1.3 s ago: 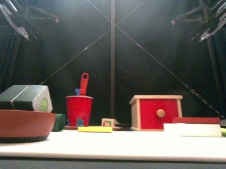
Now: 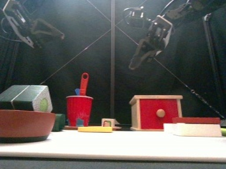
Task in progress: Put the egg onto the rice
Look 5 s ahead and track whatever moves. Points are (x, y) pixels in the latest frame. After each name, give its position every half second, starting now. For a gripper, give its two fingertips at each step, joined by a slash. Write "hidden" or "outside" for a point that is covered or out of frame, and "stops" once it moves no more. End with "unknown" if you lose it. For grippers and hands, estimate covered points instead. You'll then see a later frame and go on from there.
yellow egg slice: (95, 129) (95, 129) (95, 129) (95, 129) (95, 129) (97, 129) (115, 115) (145, 97) (159, 105) (174, 113) (177, 117)
robot's left gripper: (58, 35)/(58, 35) (54, 39)/(54, 39) (53, 44)/(53, 44) (50, 48)/(50, 47) (49, 49)/(49, 49) (49, 50)/(49, 50) (49, 50)/(49, 50) (50, 49)/(50, 49) stops
robot's right gripper: (132, 64)/(132, 65) (111, 91)/(111, 91) (102, 99)/(104, 102) (99, 104)/(102, 108) (100, 119)/(103, 121) (100, 123)/(103, 124) (113, 102)/(113, 105) (164, 91)/(159, 94) (187, 106)/(180, 107) (184, 109)/(177, 110) (184, 111)/(177, 112)

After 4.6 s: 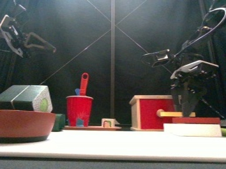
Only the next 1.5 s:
yellow egg slice: (177, 114) (178, 118) (180, 121) (180, 121)
robot's right gripper: (185, 109)/(177, 110) (185, 113)/(178, 113) (188, 116)/(180, 116) (190, 116)/(179, 116)

